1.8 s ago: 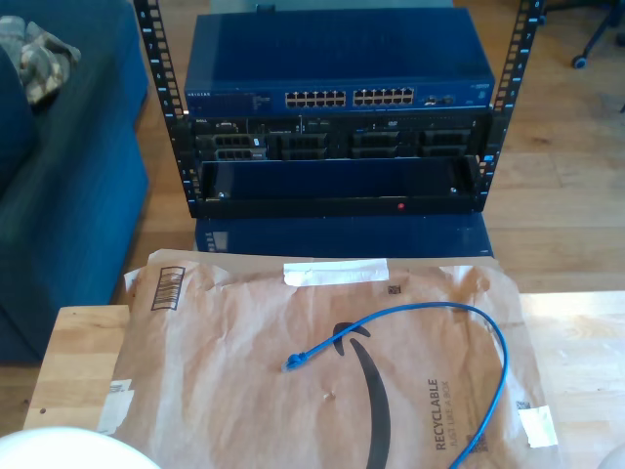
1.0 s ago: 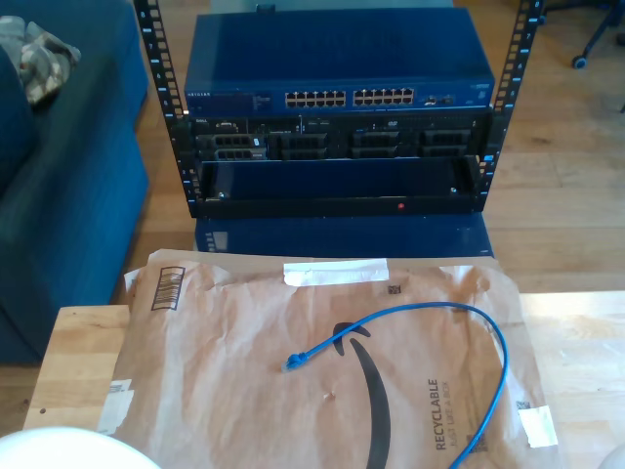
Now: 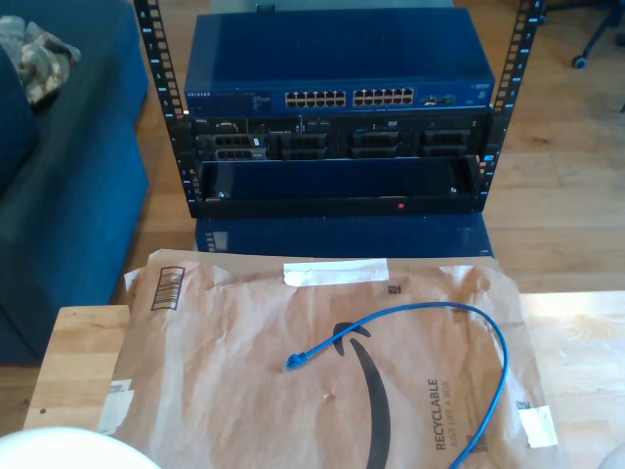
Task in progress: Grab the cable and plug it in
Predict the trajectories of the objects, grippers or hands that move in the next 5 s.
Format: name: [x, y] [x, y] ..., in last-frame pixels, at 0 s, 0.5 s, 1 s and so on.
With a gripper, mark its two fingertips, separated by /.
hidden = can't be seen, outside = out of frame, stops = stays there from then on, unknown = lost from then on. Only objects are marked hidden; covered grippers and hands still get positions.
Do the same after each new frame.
robot's left gripper: outside outside outside outside outside outside/[74, 414] [80, 454]/[109, 397] stops
robot's right gripper: outside outside outside outside outside [476, 304]/[503, 362] [344, 311]/[370, 363] [321, 331]/[347, 377] [316, 339]/[341, 383] [316, 343]/[336, 378] [314, 343]/[326, 367]

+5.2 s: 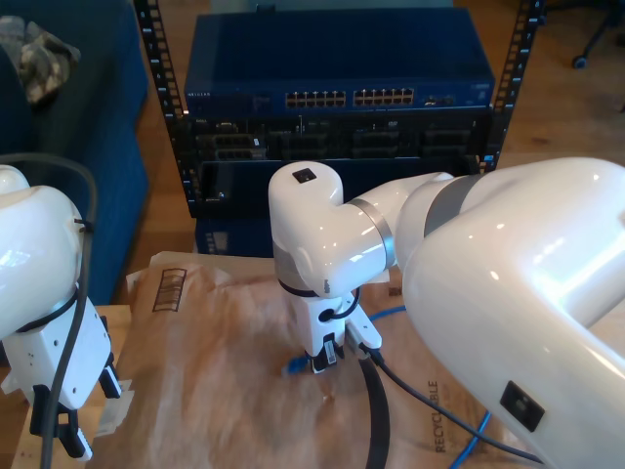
blue ethernet cable: [435, 361] [453, 358] [472, 356] [490, 354] [482, 338] [474, 323] [466, 308] [463, 297] [460, 285] [456, 275] [450, 265]
robot's left gripper: [83, 450]/[110, 394] [109, 404]/[133, 348] [211, 302]/[225, 250] [284, 195]/[288, 141] [320, 84]/[319, 25] [316, 104]/[323, 49] [318, 98]/[326, 42] [310, 84]/[320, 28] [309, 83]/[318, 26] [316, 81]/[325, 24] [334, 75]/[344, 18]
robot's right gripper: [317, 349]/[325, 363] [320, 331]/[322, 335] [393, 291]/[394, 295] [417, 248]/[416, 252] [409, 185]/[408, 189] [421, 163]/[420, 168] [419, 144]/[418, 149] [411, 134]/[410, 139] [428, 128]/[427, 133] [426, 109]/[425, 114] [418, 95]/[417, 100]

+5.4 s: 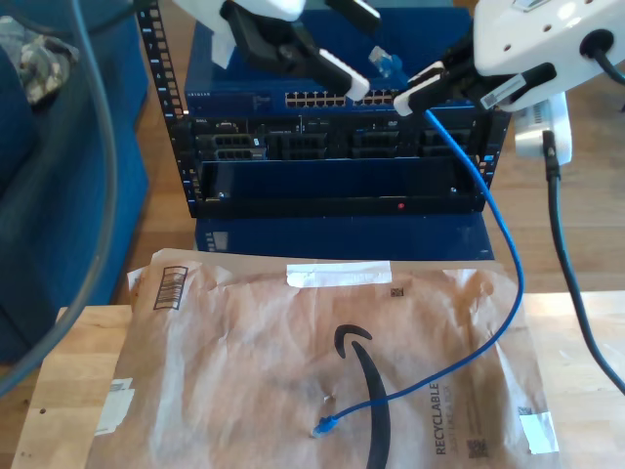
blue ethernet cable: [445, 257] [443, 258] [442, 259] [440, 260] [440, 261] [440, 261] [440, 260] [441, 262] [466, 247] [482, 223] [481, 207]
robot's left gripper: [350, 81]/[361, 24] [352, 84]/[363, 27] [344, 95]/[355, 39] [345, 95]/[355, 46] [349, 86]/[355, 53] [351, 71]/[353, 54] [354, 70]/[355, 59] [356, 85]/[356, 79] [360, 78]/[361, 72] [323, 32]/[325, 31] [303, 1]/[308, 0]
robot's right gripper: [408, 98]/[408, 103] [402, 101]/[402, 106] [399, 103]/[398, 108] [394, 105]/[394, 110] [394, 108]/[394, 113] [394, 109]/[394, 114] [394, 106]/[394, 111] [401, 89]/[397, 124] outside/[426, 57] outside outside/[402, 50]

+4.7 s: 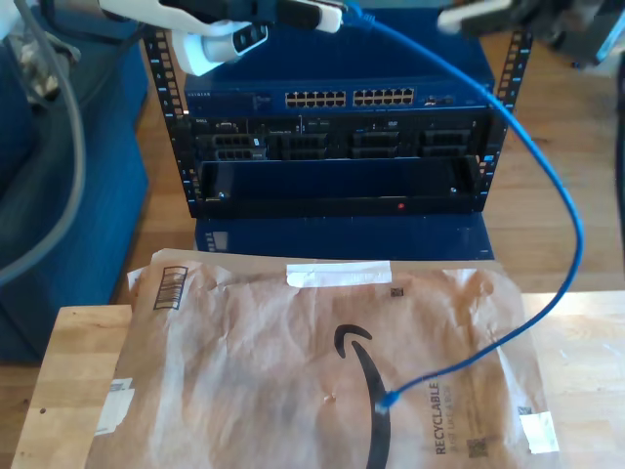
blue ethernet cable: [487, 212] [477, 204] [464, 196] [450, 187] [440, 184] [438, 187] [429, 194] [427, 197] [442, 202] [464, 214] [490, 240]
robot's left gripper: [324, 21]/[327, 20] [297, 13]/[303, 12] outside outside outside [250, 0]/[258, 1] [246, 0]/[254, 2] outside/[254, 1] outside/[254, 0] outside [62, 143]/[79, 124]
robot's right gripper: outside/[450, 23] outside/[398, 30] outside/[420, 39] outside/[364, 45] outside/[324, 52] outside/[290, 47] outside/[293, 27] outside/[284, 20] outside outside [363, 69]/[362, 82]

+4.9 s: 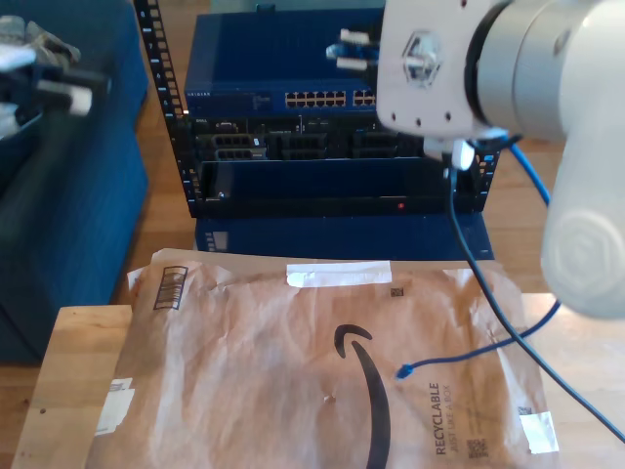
blue ethernet cable: [481, 223] [527, 307] [551, 331] [557, 328] [557, 328] [557, 329] [557, 334] [556, 340] [556, 343] [557, 344] [544, 351]
robot's left gripper: [82, 92]/[101, 83] outside outside outside outside outside outside outside outside stops
robot's right gripper: [357, 43]/[356, 56] [423, 168]/[422, 178] [447, 196]/[445, 205] [450, 187]/[449, 197] [451, 188]/[449, 197] [450, 189]/[449, 198] [452, 196]/[451, 206] [452, 206]/[451, 215] [453, 210]/[452, 219] [461, 196]/[460, 205] [448, 241]/[447, 250]

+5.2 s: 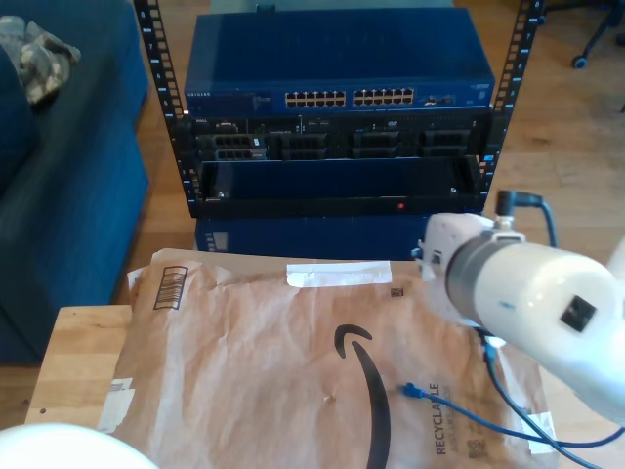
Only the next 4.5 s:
blue ethernet cable: [538, 355] [515, 354] [497, 328] [480, 301] [472, 289] [476, 296] [477, 296] [471, 276] [462, 260] [455, 244]
robot's right gripper: [434, 241]/[433, 250] [401, 249]/[401, 257] [379, 211]/[380, 219] [352, 180]/[354, 188] [347, 180]/[348, 188] [363, 205]/[364, 212] [407, 174]/[405, 182] [438, 127]/[435, 134] [422, 133]/[420, 140] [430, 118]/[428, 124]

